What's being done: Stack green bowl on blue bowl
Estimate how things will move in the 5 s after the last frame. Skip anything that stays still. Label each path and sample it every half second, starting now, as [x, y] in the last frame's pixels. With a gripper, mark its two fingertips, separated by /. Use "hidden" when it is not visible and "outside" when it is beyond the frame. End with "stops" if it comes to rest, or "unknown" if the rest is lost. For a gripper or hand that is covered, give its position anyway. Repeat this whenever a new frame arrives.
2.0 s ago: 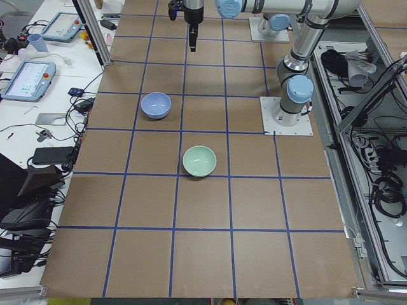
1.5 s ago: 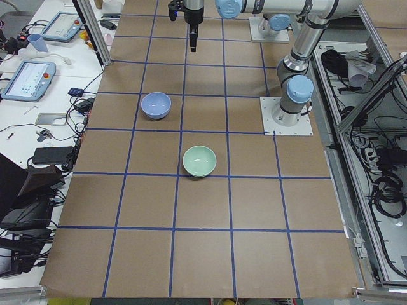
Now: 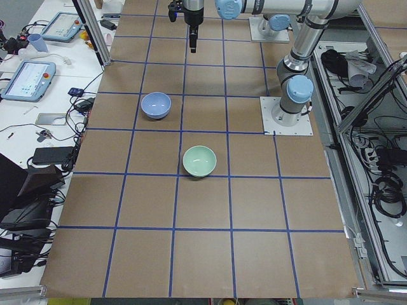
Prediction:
black robot gripper: [193, 53]/[193, 48] [193, 78]/[193, 72] [194, 103]/[194, 97] [194, 129]/[194, 122] [194, 155]/[194, 148] [194, 182]/[195, 174] [195, 188]/[195, 180] [196, 187]/[196, 179] stops

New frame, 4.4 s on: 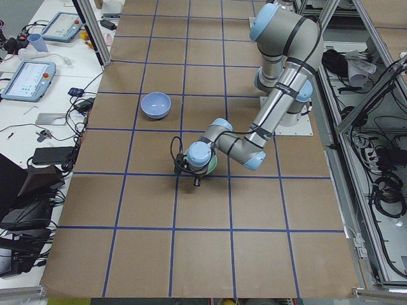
green bowl: [200, 161] [201, 160] [201, 159] [201, 157] [199, 149] [196, 140] [186, 124] [176, 109] [166, 95] [162, 96] [157, 97]
black robot gripper: [197, 186]/[197, 178] [197, 184]/[197, 177] [198, 183]/[198, 176] [198, 182]/[198, 175] [196, 175]/[196, 168] [194, 166]/[194, 159] [184, 149]/[184, 143] [174, 133]/[175, 127] [166, 119]/[166, 113] [162, 118]/[162, 112] [158, 117]/[159, 112]

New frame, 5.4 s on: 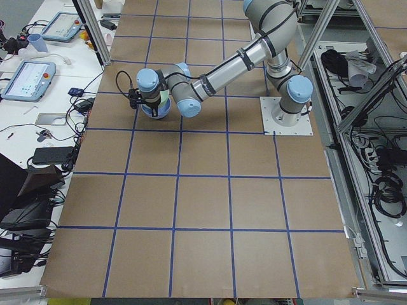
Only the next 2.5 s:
black robot gripper: [155, 116]/[156, 111] [156, 113]/[157, 108] [162, 96]/[162, 91] [168, 80]/[168, 75] [175, 68]/[175, 63] [183, 56]/[183, 51]

